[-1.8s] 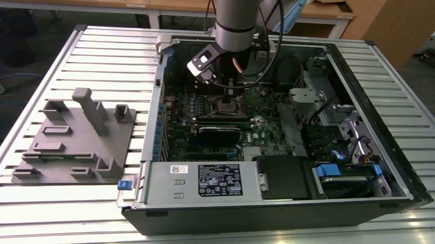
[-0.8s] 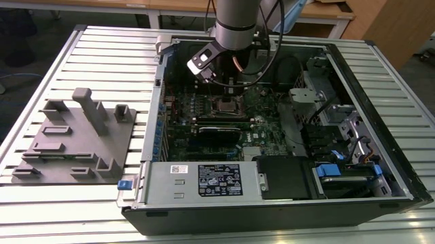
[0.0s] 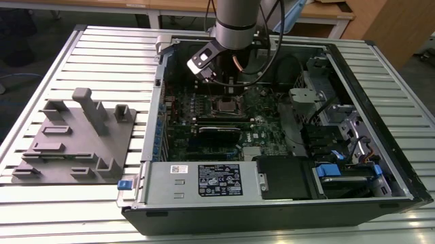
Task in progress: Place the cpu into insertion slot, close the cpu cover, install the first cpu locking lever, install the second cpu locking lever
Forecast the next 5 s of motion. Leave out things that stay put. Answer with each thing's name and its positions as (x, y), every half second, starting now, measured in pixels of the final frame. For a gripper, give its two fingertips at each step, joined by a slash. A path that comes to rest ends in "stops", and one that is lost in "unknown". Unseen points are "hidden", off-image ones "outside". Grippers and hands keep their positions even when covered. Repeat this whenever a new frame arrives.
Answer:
gripper: (226, 103)/(226, 103) (227, 103)/(227, 103) (227, 103)/(227, 103) (227, 102)/(227, 102) (227, 100)/(227, 100) (227, 97)/(227, 97) (227, 97)/(227, 97) (227, 96)/(227, 96) (227, 94)/(227, 94) (228, 91)/(228, 91) (228, 90)/(228, 90)

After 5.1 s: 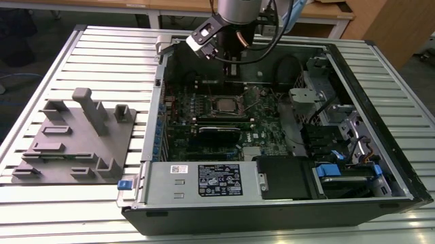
gripper: (228, 90)/(228, 90) (230, 90)/(230, 90) (234, 90)/(234, 90) (234, 90)/(234, 90) (235, 90)/(235, 90) (238, 90)/(238, 90) (238, 90)/(238, 90) stops

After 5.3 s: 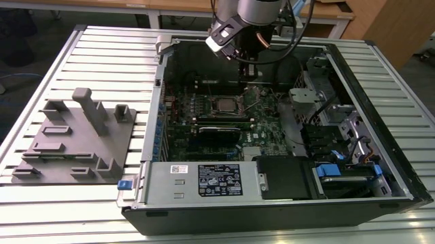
gripper: (241, 90)/(241, 90) (242, 90)/(242, 90) (242, 90)/(242, 90) (243, 90)/(243, 90) (244, 90)/(244, 90) (244, 90)/(244, 90) (245, 90)/(245, 90) (248, 90)/(248, 90) (251, 90)/(251, 90) (254, 90)/(254, 90) (258, 91)/(258, 91)

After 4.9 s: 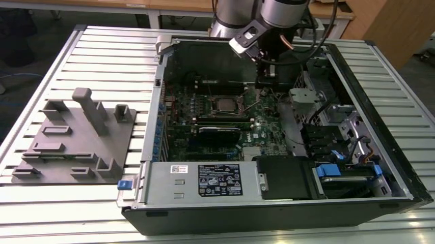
gripper: (258, 91)/(258, 91) (261, 91)/(261, 91) (264, 91)/(264, 91) (266, 92)/(266, 92) (265, 95)/(265, 95) (265, 96)/(265, 96) (264, 96)/(264, 96) (262, 96)/(262, 96) (259, 96)/(259, 96) (257, 96)/(257, 96) (256, 96)/(256, 96)

